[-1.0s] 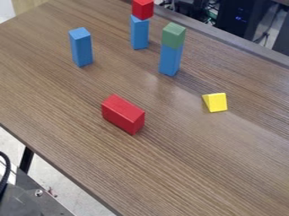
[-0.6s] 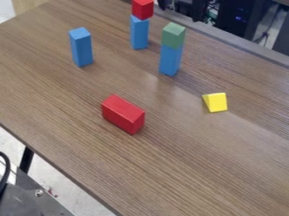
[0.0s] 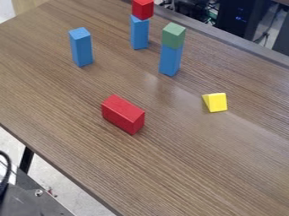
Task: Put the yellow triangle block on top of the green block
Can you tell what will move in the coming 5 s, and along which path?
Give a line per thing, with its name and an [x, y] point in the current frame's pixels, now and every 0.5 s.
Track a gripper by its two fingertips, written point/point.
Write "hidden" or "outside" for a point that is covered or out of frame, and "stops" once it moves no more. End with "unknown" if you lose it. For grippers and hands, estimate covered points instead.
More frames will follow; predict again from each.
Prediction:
yellow triangle block: [215, 102] [215, 102] [215, 102] [215, 102] [216, 101] [214, 100] [214, 100] [214, 100] [219, 92] [231, 74] [219, 51]
black robot gripper: outside [207, 50]/[250, 51] [208, 80]/[249, 77] [210, 109]/[247, 103] [214, 113]/[251, 107] [212, 110]/[248, 105] [210, 107]/[244, 105] [205, 107]/[238, 108] [207, 100]/[234, 101] [219, 83]/[245, 82] [207, 61]/[233, 58]

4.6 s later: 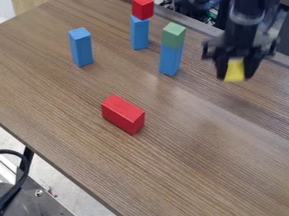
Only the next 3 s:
yellow triangle block: [233, 70] [215, 47] [198, 23] [183, 5] [179, 13] [181, 19] [181, 21]
black robot gripper: [221, 79]/[247, 78] [204, 56]/[230, 53] [187, 33]/[212, 28] [173, 16]/[196, 9] [170, 26]/[192, 18] [173, 31]/[194, 22] [173, 33]/[194, 25]

